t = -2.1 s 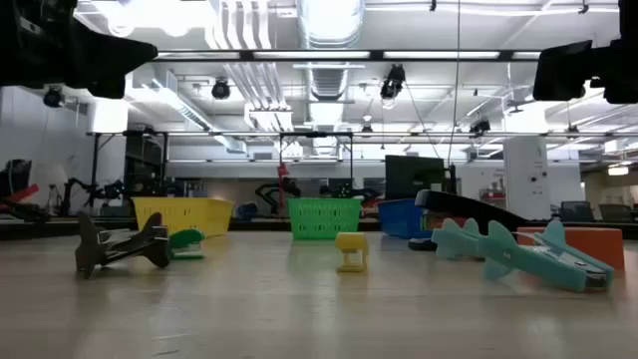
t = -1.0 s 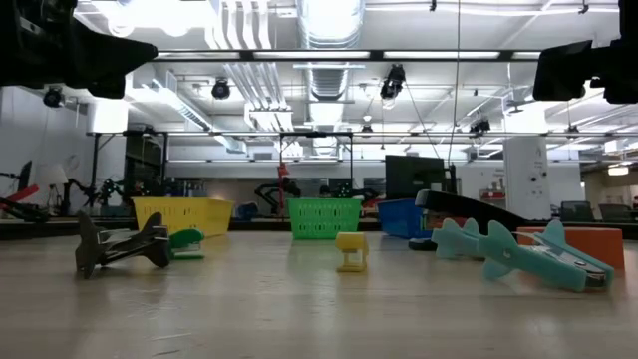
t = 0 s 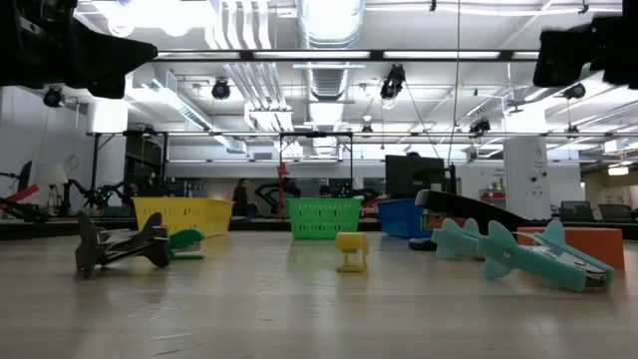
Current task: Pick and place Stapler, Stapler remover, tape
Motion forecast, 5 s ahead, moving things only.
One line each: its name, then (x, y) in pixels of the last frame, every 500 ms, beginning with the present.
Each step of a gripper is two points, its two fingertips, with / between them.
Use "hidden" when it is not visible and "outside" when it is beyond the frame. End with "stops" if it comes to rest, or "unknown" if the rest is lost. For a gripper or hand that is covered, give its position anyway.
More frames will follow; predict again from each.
black stapler: (475, 221) (475, 221) (475, 221) (475, 221) (475, 221) (475, 221) (475, 221) (475, 221) (472, 220) (455, 192) (433, 158)
robot's right gripper: (592, 22)/(544, 36) outside outside (506, 51)/(486, 73) (495, 128)/(480, 136) (483, 180)/(466, 181) (486, 196)/(464, 196) (474, 215)/(456, 213) (468, 215)/(457, 213) (462, 200)/(452, 199) (424, 137)/(425, 142)

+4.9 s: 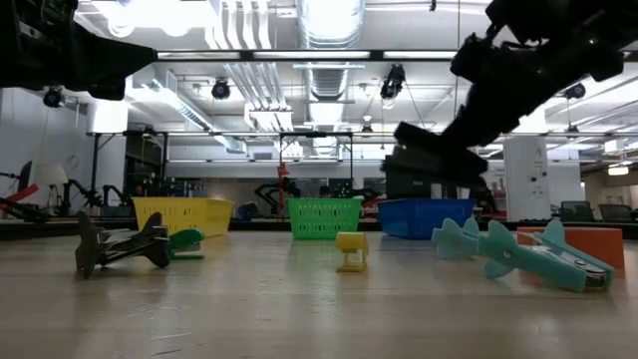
black stapler: (435, 158) (425, 160) (421, 169) hidden hidden hidden hidden hidden hidden hidden hidden
orange tape roll: (570, 249) (570, 249) (570, 249) (570, 249) (570, 249) (570, 249) (570, 249) (571, 248) (581, 246) (455, 172) (359, 111)
robot's right gripper: (432, 148)/(430, 152) (416, 143)/(424, 145) (415, 163)/(424, 163) (410, 177)/(419, 177) (411, 187)/(422, 186) (412, 126)/(408, 136) (526, 172)/(504, 183) (559, 243)/(534, 244) (548, 244)/(538, 244) (448, 177)/(443, 177) (344, 103)/(344, 102)

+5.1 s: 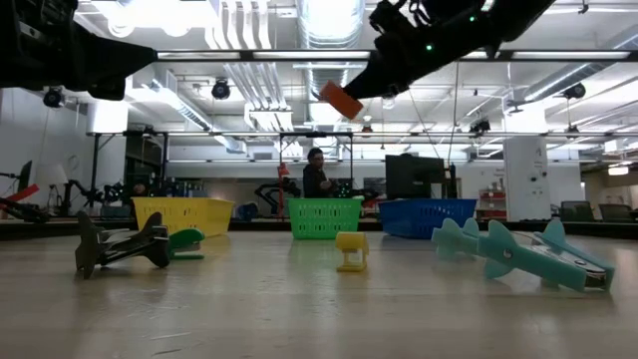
orange tape roll: (341, 100) (327, 144) hidden hidden hidden hidden hidden hidden hidden hidden hidden
teal staple remover: (544, 256) (544, 256) (544, 256) (544, 256) (544, 256) (544, 256) (544, 256) (544, 256) (544, 256) (544, 256) (528, 256)
robot's left gripper: (154, 63)/(152, 62) (154, 63)/(152, 62) (154, 63)/(152, 62) (154, 63)/(152, 62) (154, 63)/(152, 62) (153, 64)/(152, 63) (153, 66)/(151, 65) (153, 69)/(151, 68) (153, 75)/(151, 74) (153, 80)/(151, 79) (153, 81)/(151, 81)
robot's right gripper: (339, 97)/(340, 97) (321, 141)/(323, 141) (319, 188)/(321, 188) (324, 200)/(327, 199) (323, 183)/(330, 182) (361, 173)/(363, 172) (488, 129)/(472, 148) (615, 112)/(566, 152) outside outside (616, 236)/(608, 238)

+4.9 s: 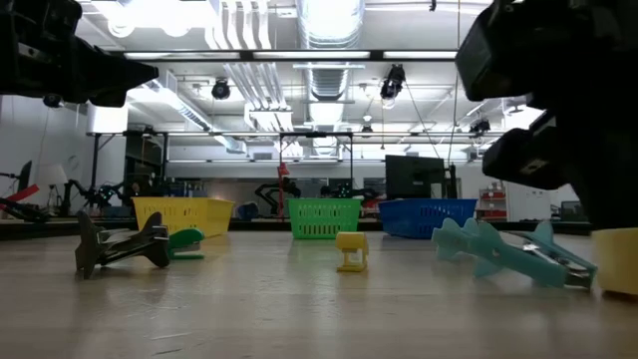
yellow tape roll: (626, 261) (501, 173) (331, 84) (315, 144) (320, 194) hidden hidden hidden hidden hidden hidden
teal staple remover: (531, 256) (514, 254) (506, 253) stops
robot's right gripper: (636, 242)/(625, 244) (562, 188)/(554, 191) (338, 76)/(338, 76) (323, 137)/(324, 138) (327, 187)/(328, 188) (327, 195)/(329, 195) (326, 202)/(327, 203) (326, 203)/(328, 203) (330, 190)/(337, 192) (345, 132)/(350, 140) (393, 148)/(396, 159)

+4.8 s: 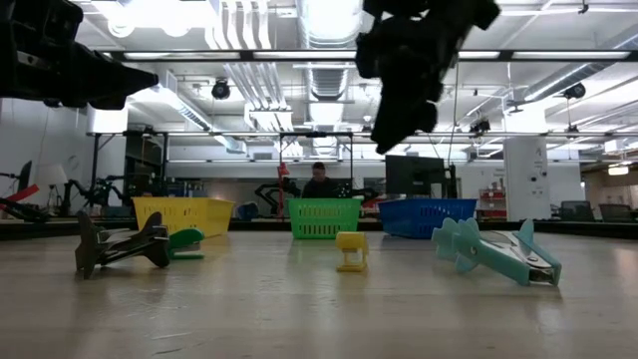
robot's left gripper: (152, 88)/(150, 88) (152, 90)/(150, 89) (152, 90)/(150, 89) (152, 90)/(150, 89) (151, 93)/(149, 93) (151, 93)/(149, 93) (151, 93)/(149, 93) (154, 66)/(153, 64) outside (221, 7)/outside (74, 88)/outside
robot's right gripper: (377, 139)/(381, 149) (394, 151)/(396, 163) (367, 131)/(367, 136) (372, 105)/(372, 105) (427, 52)/(427, 52) (467, 43)/(467, 43) (503, 22)/(503, 22) (513, 44)/(506, 50) (519, 34)/(490, 56) (511, 16)/(487, 33) (511, 20)/(489, 36)

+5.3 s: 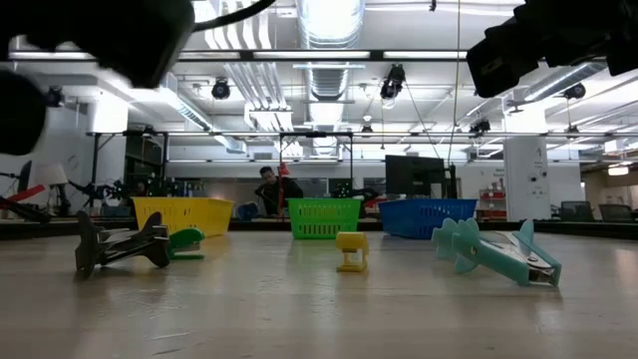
green tape roll: hidden hidden hidden (32, 254) (353, 62) hidden hidden hidden hidden hidden (413, 19)
robot's left gripper: outside outside outside outside (382, 28)/(388, 10) outside outside outside outside outside (385, 11)/outside
robot's right gripper: (511, 20)/(488, 37) (509, 23)/(491, 36) (509, 24)/(491, 37) (507, 25)/(492, 36) (501, 20)/(490, 28) (467, 3)/(441, 28) outside/(416, 18) outside outside outside (386, 47)/(383, 51)

